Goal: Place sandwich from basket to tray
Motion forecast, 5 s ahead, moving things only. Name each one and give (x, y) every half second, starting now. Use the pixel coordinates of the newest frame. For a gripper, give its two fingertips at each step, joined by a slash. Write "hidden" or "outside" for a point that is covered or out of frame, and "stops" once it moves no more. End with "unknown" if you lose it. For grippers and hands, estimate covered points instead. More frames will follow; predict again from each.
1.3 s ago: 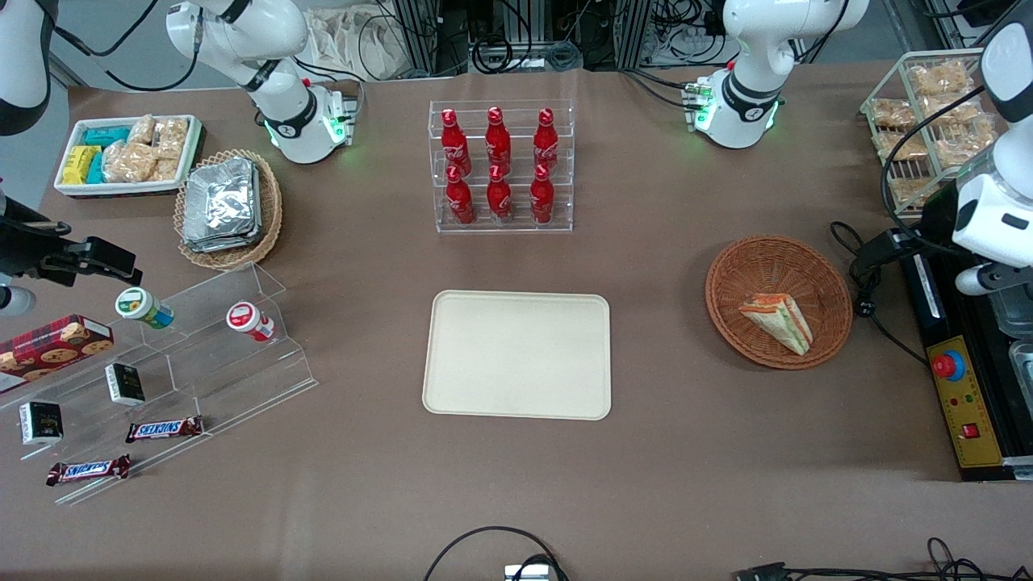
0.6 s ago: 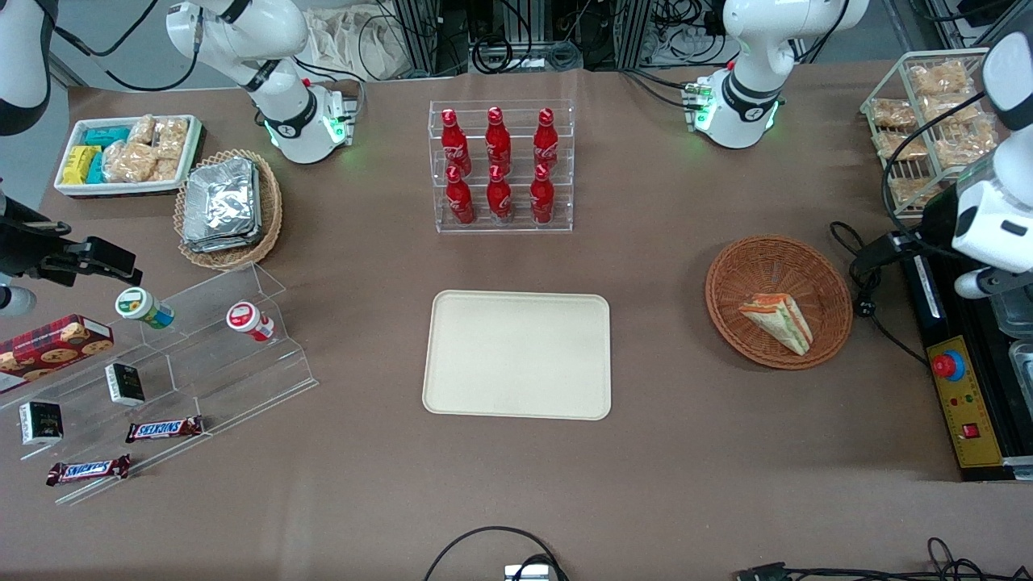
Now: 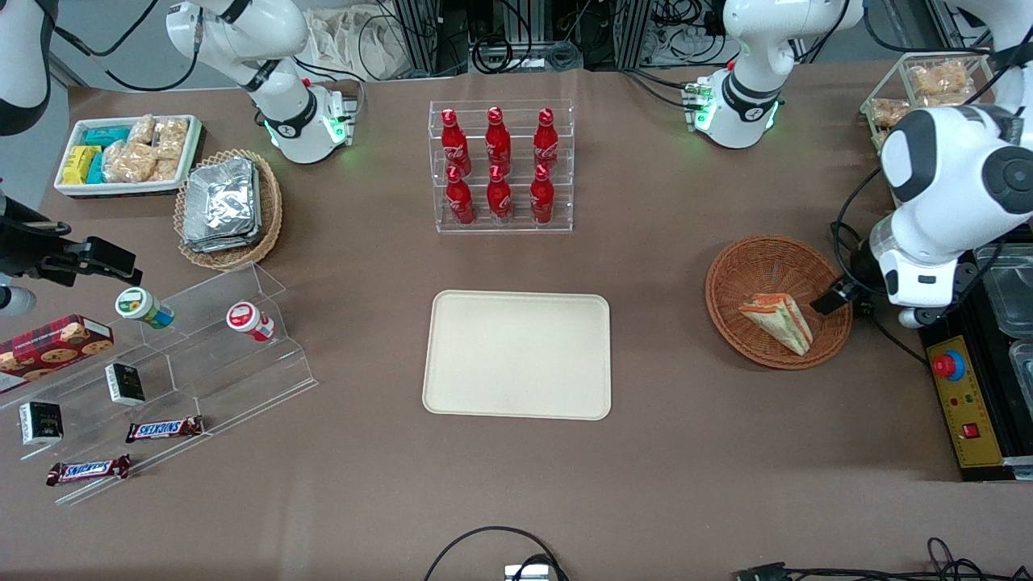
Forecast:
wrapped triangular sandwich: (778, 321) (778, 321) (778, 321) (778, 321) (778, 321) (778, 321) (778, 320) (788, 318) (806, 322) (755, 332) (638, 350)
gripper: (816, 306)/(849, 274) (792, 312)/(814, 277) (777, 315)/(796, 282) (776, 315)/(795, 282) (790, 315)/(813, 279) (773, 321)/(795, 288) (765, 318)/(787, 288) (774, 311)/(784, 297) (804, 308)/(812, 302) (749, 310)/(760, 307) (638, 322)/(648, 322)

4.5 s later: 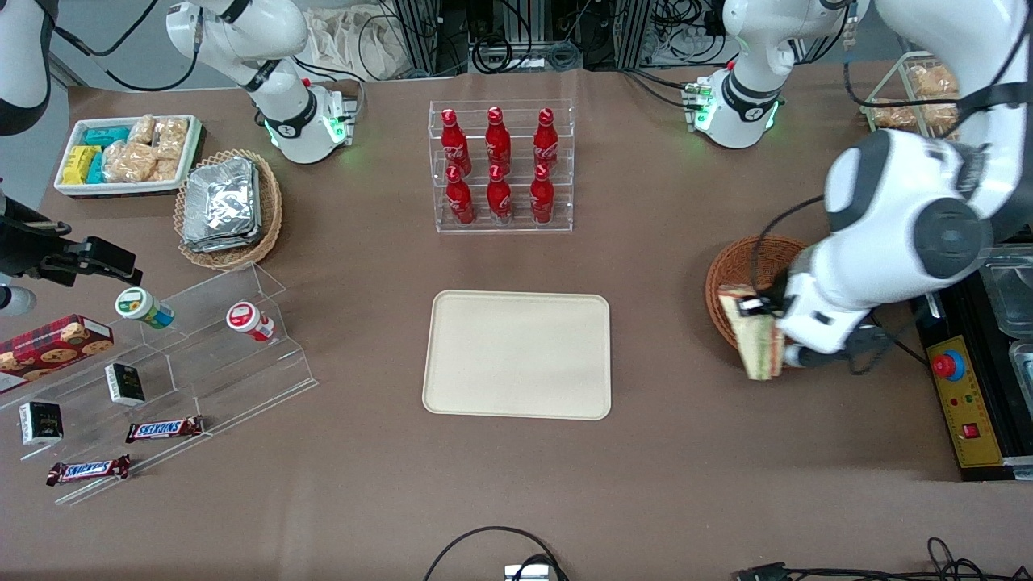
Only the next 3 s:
wrapped triangular sandwich: (754, 332) (637, 350) (583, 352) (572, 349) stops
gripper: (745, 310)/(757, 307) (635, 323)/(646, 323) (579, 332)/(587, 333) (563, 330)/(587, 329) (567, 344)/(611, 342) (664, 333)/(716, 321) (775, 275)/(831, 258)

